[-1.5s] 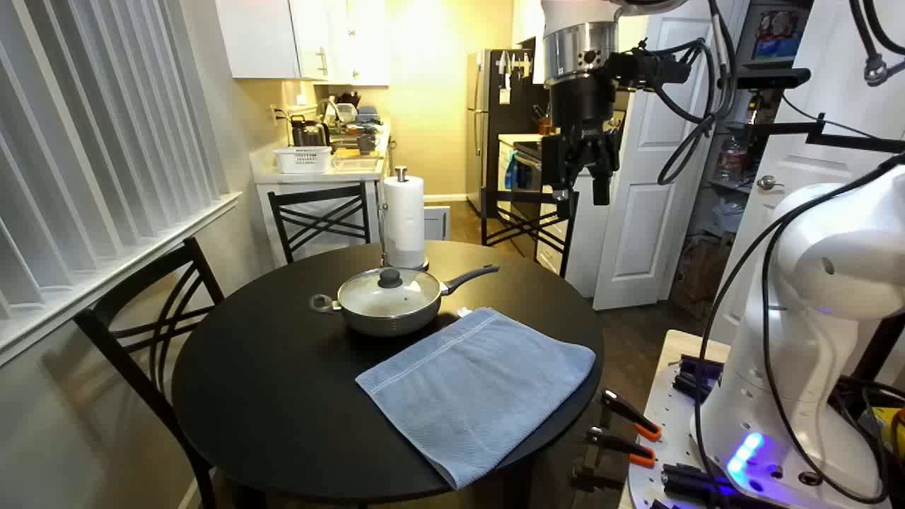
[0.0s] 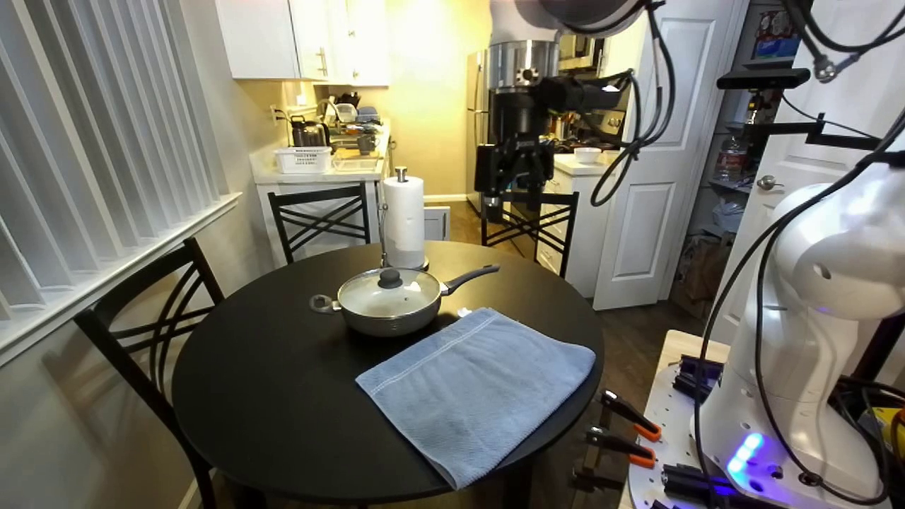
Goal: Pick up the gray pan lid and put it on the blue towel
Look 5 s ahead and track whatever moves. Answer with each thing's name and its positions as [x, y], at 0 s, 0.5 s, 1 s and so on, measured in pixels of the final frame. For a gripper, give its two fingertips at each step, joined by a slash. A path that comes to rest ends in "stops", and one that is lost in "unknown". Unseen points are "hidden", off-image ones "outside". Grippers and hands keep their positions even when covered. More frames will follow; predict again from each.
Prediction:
gripper: [532, 210]/[497, 222] [458, 211]/[422, 222] [443, 205]/[406, 214] [440, 209]/[403, 217] [427, 259]/[395, 269] [408, 267]/[376, 276] [407, 268]/[375, 275] [408, 269]/[377, 275] [409, 269]/[378, 276] [410, 268]/[379, 276] [410, 276]/[378, 284]

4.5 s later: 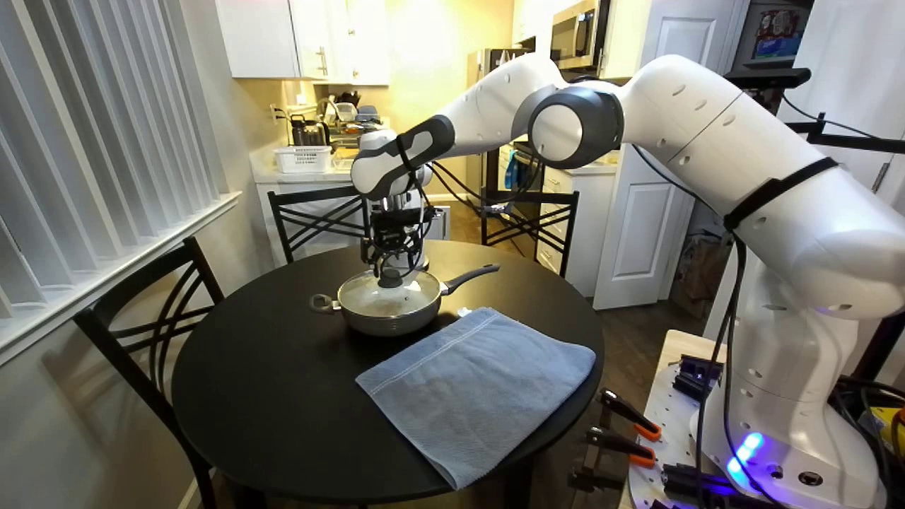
glass pan lid with gray knob: [389, 290] [389, 290] [389, 290] [389, 290] [386, 283] [381, 267] [384, 272] [391, 289] [429, 311] [462, 334] [505, 377]
blue towel: [475, 387] [475, 387] [475, 387] [475, 387] [475, 387] [475, 387] [475, 387] [475, 387] [475, 387] [476, 389] [495, 406]
gripper: [411, 269]/[379, 276] [409, 276]/[378, 284] [405, 273]/[374, 281] [401, 277]/[379, 282] [400, 275]/[380, 280] [393, 248]/[373, 251] [394, 255]/[374, 259] [404, 275]/[384, 280] [439, 293]/[421, 301] [475, 316]/[460, 327] [518, 357]/[507, 373]

